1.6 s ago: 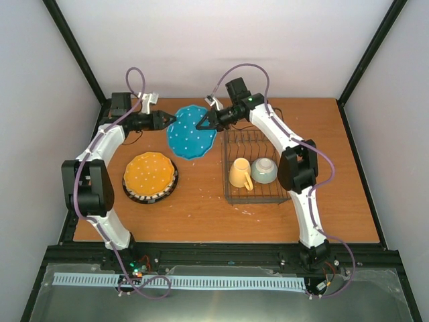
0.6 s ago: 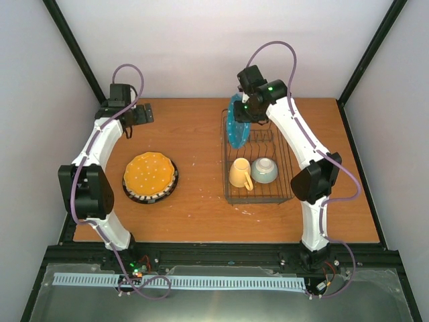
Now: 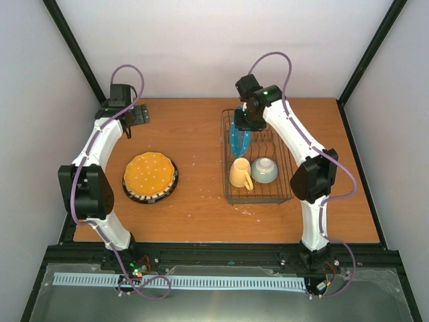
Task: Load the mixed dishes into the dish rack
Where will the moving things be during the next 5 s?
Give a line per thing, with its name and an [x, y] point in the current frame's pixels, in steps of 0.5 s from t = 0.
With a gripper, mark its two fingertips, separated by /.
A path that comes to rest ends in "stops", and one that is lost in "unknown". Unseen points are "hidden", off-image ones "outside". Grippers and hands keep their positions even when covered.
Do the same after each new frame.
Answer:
orange polka-dot plate: [149, 174] [149, 174] [149, 174] [149, 174] [149, 174] [150, 174] [152, 171] [152, 166] [152, 155] [157, 141] [167, 127]
robot's left gripper: [121, 119]/[144, 114] [121, 123]/[144, 120] [122, 133]/[143, 130] [127, 157]/[141, 151] [128, 163]/[140, 158] [127, 169]/[135, 166] [126, 174]/[130, 172] [130, 173]/[131, 172] [125, 157]/[126, 157] [133, 146]/[134, 146] [145, 130]/[146, 130]
robot's right gripper: [241, 128]/[245, 129] [238, 135]/[242, 135] [232, 139]/[244, 139] [242, 122]/[257, 124] [264, 109]/[280, 113] [270, 109]/[285, 113] [271, 110]/[285, 114] [272, 108]/[286, 113] [257, 100]/[269, 104] [208, 112]/[215, 114] [191, 123]/[196, 125]

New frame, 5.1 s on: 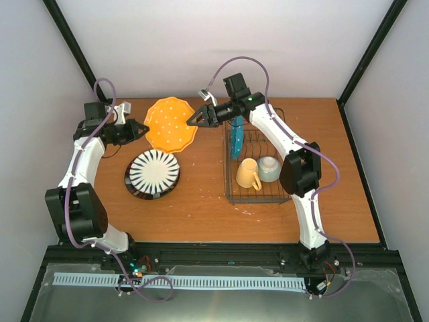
orange polka-dot plate: [171, 125] [171, 119] [180, 112] [229, 84] [271, 103] [258, 125] [254, 127] [252, 133] [251, 138] stops
robot's left gripper: [147, 129]/[148, 129] [149, 123]/[150, 122] [140, 114]/[150, 110] [96, 107]/[115, 102] [99, 116]/[114, 112] [101, 124]/[115, 120] [101, 125]/[115, 121] [100, 128]/[115, 124] [107, 137]/[123, 132] [121, 160]/[131, 153] [125, 171]/[134, 164]
robot's right gripper: [187, 124]/[193, 125] [185, 124]/[187, 124] [187, 120]/[190, 120] [240, 83]/[245, 83] [268, 119]/[274, 119] [258, 131]/[264, 131] [254, 132]/[260, 132] [250, 144]/[255, 143] [246, 149]/[258, 148] [252, 127]/[269, 126] [274, 110]/[291, 113]

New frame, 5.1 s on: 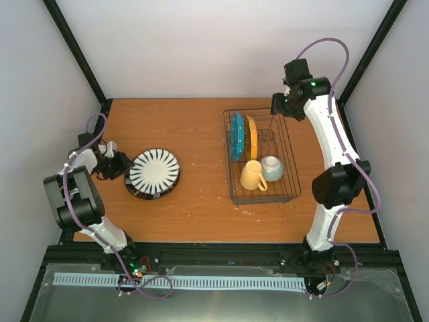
white plate with dark radial stripes: [154, 172] [158, 171] [162, 168] [161, 162] [155, 146] [164, 134] [166, 123] [168, 119] [174, 108] [219, 77] [275, 97]
robot's left gripper: [125, 172]/[134, 165] [131, 177]/[137, 171] [140, 176]/[141, 175] [140, 173]/[140, 172] [133, 155]/[134, 155] [141, 143]/[141, 142] [142, 134]/[142, 133] [144, 129]/[145, 128] [140, 121]/[147, 116] [103, 111]/[122, 103] [99, 114]/[118, 107]
robot's right gripper: [274, 110]/[291, 113] [276, 110]/[293, 113] [278, 110]/[294, 113] [272, 106]/[288, 109] [234, 95]/[244, 97] [196, 120]/[203, 123] [191, 126]/[198, 129] [184, 126]/[184, 126] [185, 123]/[186, 123] [230, 91]/[231, 91] [283, 108]/[285, 108]

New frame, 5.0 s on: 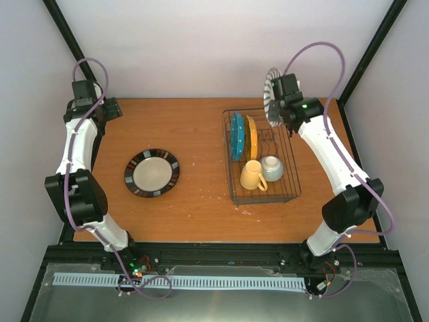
white plate with dark radial stripes: [275, 97] [268, 130] [267, 135] stops
cream plate with dark patterned rim: [152, 173] [152, 173] [152, 173] [152, 173] [152, 173] [152, 173] [152, 173] [158, 170] [158, 168] [163, 151] [184, 118]
robot's left gripper: [99, 114]/[118, 108] [98, 116]/[117, 110] [98, 122]/[116, 115] [109, 138]/[127, 131] [102, 155]/[112, 145] [116, 167]/[120, 157] [126, 173]/[128, 164] [141, 171]/[141, 168] [141, 168]/[141, 168] [147, 140]/[147, 139] [163, 109]/[164, 109]
robot's right gripper: [282, 109]/[284, 110] [276, 137]/[277, 137] [272, 143]/[273, 143] [261, 147]/[274, 147] [279, 122]/[295, 124] [300, 110]/[317, 115] [297, 111]/[312, 116] [294, 114]/[309, 119] [290, 118]/[305, 123] [245, 105]/[255, 107] [224, 117]/[229, 122]

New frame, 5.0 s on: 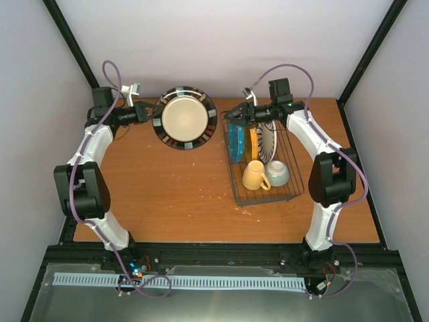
cream plate with dark patterned rim: [184, 118] [192, 116] [195, 114] [220, 91] [292, 97] [288, 126] [282, 131] [275, 133] stops
robot's left gripper: [163, 109]/[164, 109] [173, 106]/[173, 106] [179, 106]/[181, 103] [160, 81]/[177, 80] [143, 80]/[165, 80] [143, 82]/[166, 82] [144, 84]/[166, 84] stops
robot's right gripper: [224, 117]/[229, 122] [207, 115]/[210, 120] [205, 116]/[205, 117] [233, 87]/[234, 88] [303, 97]/[305, 98] [298, 124]/[301, 124] [289, 128]/[291, 128] [278, 131]/[286, 129] [276, 124]/[290, 123] [284, 106]/[301, 105] [277, 98]/[295, 100]

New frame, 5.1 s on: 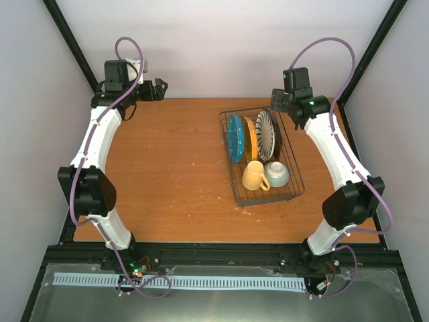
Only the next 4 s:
cream plate with dark patterned rim: [272, 134] [272, 134] [274, 134] [279, 134] [281, 133] [279, 134] [276, 134] stops
robot's left gripper: [145, 86]/[167, 86] [146, 86]/[168, 86] [148, 94]/[169, 93] stops
robot's right gripper: [276, 98]/[295, 100] [264, 99]/[278, 100] [259, 119]/[266, 120] [266, 115]/[274, 117] [270, 111]/[280, 113] [266, 107]/[276, 110] [262, 102]/[273, 104] [262, 99]/[274, 102] [271, 100]/[284, 103]

